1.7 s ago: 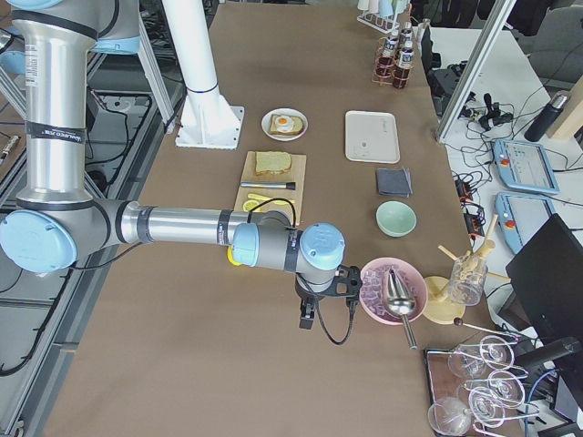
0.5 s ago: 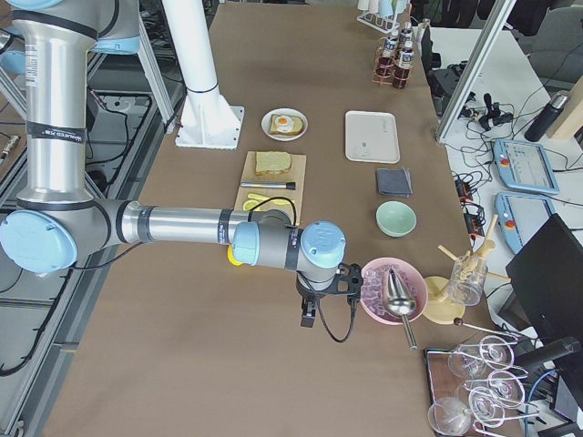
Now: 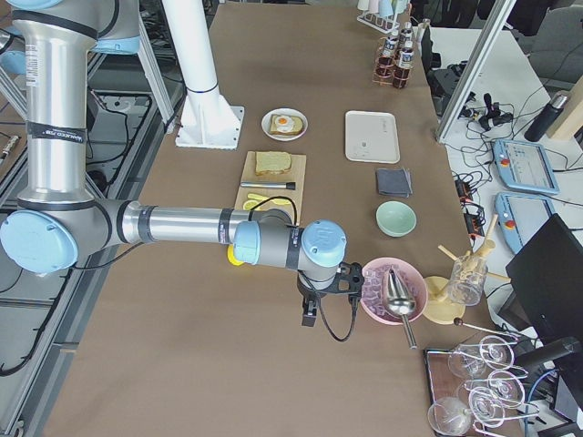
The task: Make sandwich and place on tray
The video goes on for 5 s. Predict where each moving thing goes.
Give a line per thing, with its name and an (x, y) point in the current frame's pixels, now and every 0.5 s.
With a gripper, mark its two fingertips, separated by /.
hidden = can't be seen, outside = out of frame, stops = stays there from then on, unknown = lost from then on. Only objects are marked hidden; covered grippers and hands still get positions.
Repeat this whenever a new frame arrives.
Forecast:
robot's right gripper: (310, 285)/(307, 318) (311, 285)/(307, 317) (311, 284)/(308, 317) (310, 285)/(307, 317) (311, 284)/(307, 317) (313, 282)/(310, 315) (316, 280)/(314, 313) (317, 279)/(315, 311) (318, 287)/(319, 319) (334, 255)/(337, 285) (335, 189)/(336, 213)

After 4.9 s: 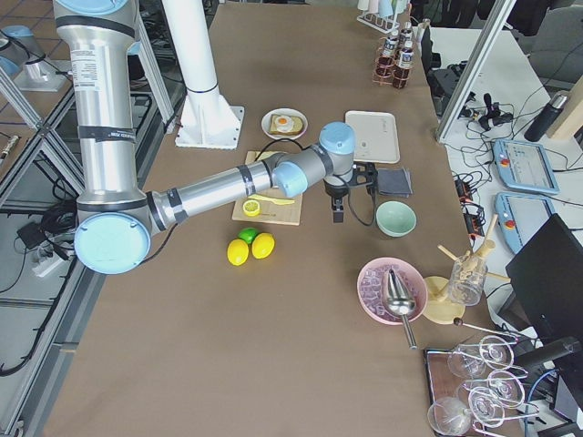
plain bread slice: (273, 163) (273, 163) (273, 163) (273, 163) (273, 163) (273, 163) (273, 163) (273, 162) (273, 159) (275, 150) (281, 142)
robot's right gripper: (337, 197)/(338, 222) (323, 161)/(325, 182) (301, 146)/(301, 165) (287, 141)/(287, 160) (279, 150)/(279, 169) (277, 156)/(276, 174) (276, 161)/(275, 175) (275, 164)/(274, 176) (275, 170)/(275, 171) (277, 159)/(277, 160) (280, 148)/(280, 149)

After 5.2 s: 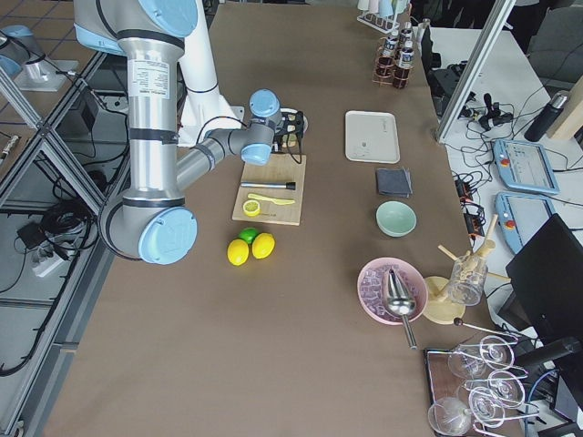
plain bread slice: (283, 139) hidden hidden (285, 124) stops
robot's right gripper: (281, 142)/(281, 143) (289, 140)/(289, 141) (287, 127)/(287, 128) (283, 119)/(283, 120) (286, 117)/(286, 118) (289, 119)/(289, 120) (290, 121)/(289, 122) (288, 122)/(288, 123) (288, 123)/(288, 124) (290, 121)/(289, 128) (293, 110)/(290, 130)

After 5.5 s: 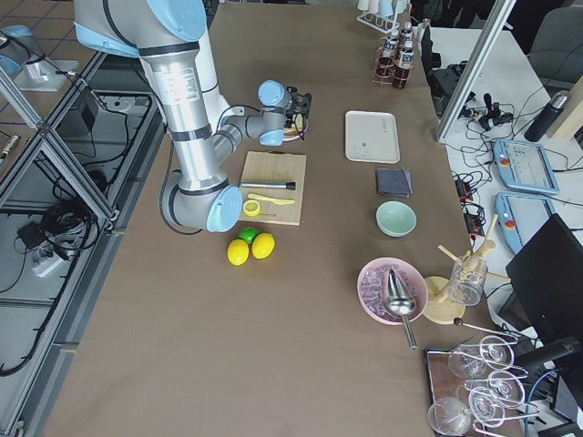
robot's left gripper: outside outside outside (341, 17)/(341, 22) (331, 44)/(330, 49) (317, 68)/(316, 70) (296, 94)/(293, 98) (294, 98)/(291, 102) (297, 99)/(293, 103) (297, 102)/(294, 107) (296, 104)/(292, 109)
robot's right gripper: (296, 101)/(292, 122) (306, 103)/(300, 125) (311, 114)/(304, 136) (314, 133)/(308, 157) (308, 169)/(304, 195) (303, 202)/(300, 230) (299, 222)/(296, 252) (298, 264)/(296, 294) (296, 285)/(293, 317) (289, 303)/(288, 338) (288, 305)/(285, 341)

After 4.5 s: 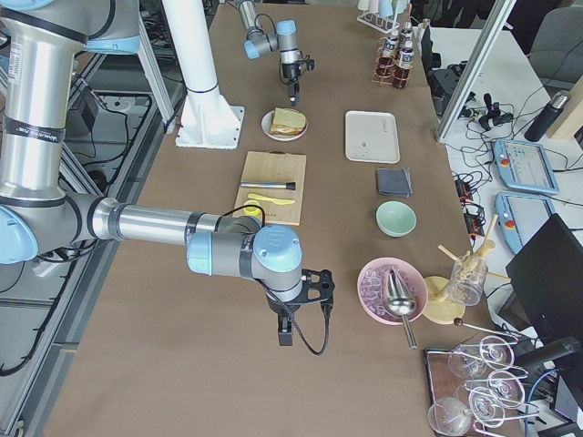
robot's left gripper: (297, 103)/(294, 107) (296, 104)/(292, 109) (294, 106)/(291, 110) (292, 108)/(289, 111) (291, 109)/(289, 111) (287, 112)/(285, 114) (287, 112)/(285, 114) (287, 113)/(286, 114) (287, 114)/(286, 115) (287, 114)/(287, 114) (291, 111)/(291, 111)

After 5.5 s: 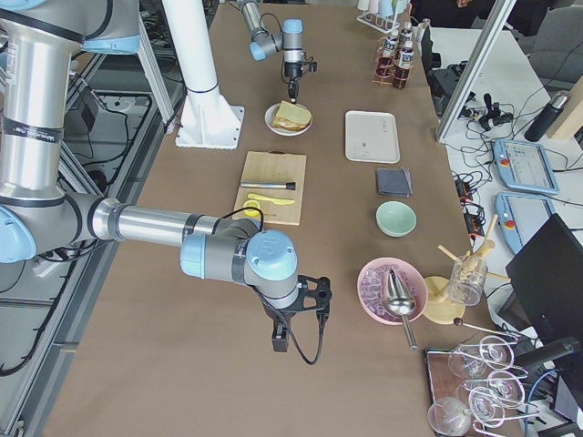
plain bread slice: (293, 114) (309, 116) (325, 119) (352, 120) (369, 121) (376, 124) (383, 126) stops
white round plate: (288, 119) (303, 122) (319, 124) (346, 125) (363, 126) (370, 128) (378, 131) stops
bread slice with egg topping: (291, 120) (306, 123) (321, 125) (348, 126) (365, 128) (372, 130) (379, 133) stops
robot's left gripper: (294, 108)/(294, 108) (303, 107)/(303, 107) (320, 112)/(320, 113) (345, 114)/(345, 115) (363, 110)/(363, 110) (370, 115)/(370, 115) (368, 120)/(369, 121) (367, 121)/(367, 121) (367, 121)/(367, 121) (365, 120)/(368, 121) (365, 111)/(373, 116)
robot's right gripper: (288, 307)/(284, 343) (286, 309)/(283, 345) (288, 308)/(285, 344) (290, 307)/(286, 343) (290, 306)/(288, 342) (294, 304)/(292, 339) (302, 302)/(301, 337) (306, 302)/(305, 338) stops

